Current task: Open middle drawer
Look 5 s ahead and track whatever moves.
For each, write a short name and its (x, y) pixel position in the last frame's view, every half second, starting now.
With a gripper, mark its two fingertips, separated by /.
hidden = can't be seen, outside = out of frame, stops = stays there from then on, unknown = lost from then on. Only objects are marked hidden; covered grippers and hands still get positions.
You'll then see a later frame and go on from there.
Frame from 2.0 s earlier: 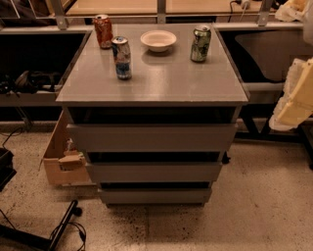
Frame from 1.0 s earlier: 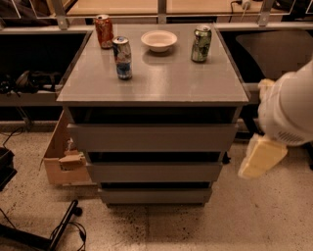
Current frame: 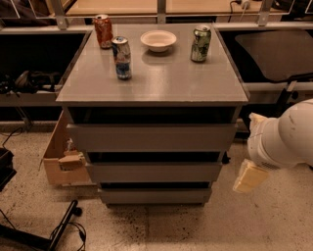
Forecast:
robot gripper: (251, 116)/(238, 190) (231, 131)/(222, 201) (210, 149)/(205, 212) (204, 151)/(199, 209) (197, 153)/(194, 206) (193, 155)/(190, 204) (193, 155)/(190, 203) (191, 157)/(188, 203) (191, 158)/(189, 203) (191, 160)/(188, 204) (191, 161)/(188, 203)

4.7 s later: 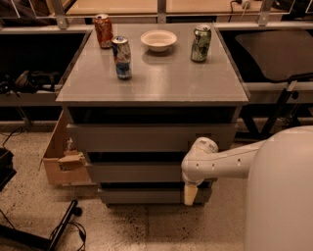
gray drawer: (154, 169) (154, 169) (154, 169) (154, 171) (154, 178) (154, 182) (154, 180) (154, 180) (154, 180) (154, 182) (154, 188)
robot gripper: (191, 160)/(188, 204) (191, 161)/(188, 203) (190, 165)/(188, 197) (192, 174)/(191, 190) (197, 183)/(198, 192) (200, 187)/(201, 195) (200, 185)/(201, 192) (201, 172)/(199, 205) (202, 166)/(199, 210) (206, 179)/(204, 216) (208, 200)/(209, 218)

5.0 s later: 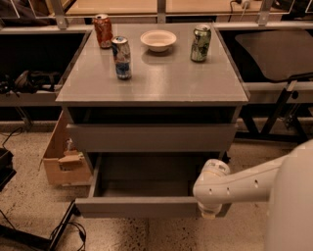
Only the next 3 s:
gray drawer: (154, 188) (154, 193) (154, 198) (154, 201) (154, 203) (154, 205) (154, 206)
robot gripper: (208, 200)/(209, 218) (210, 210)/(211, 223) (212, 220)/(213, 228) (214, 225)/(215, 234) outside outside outside

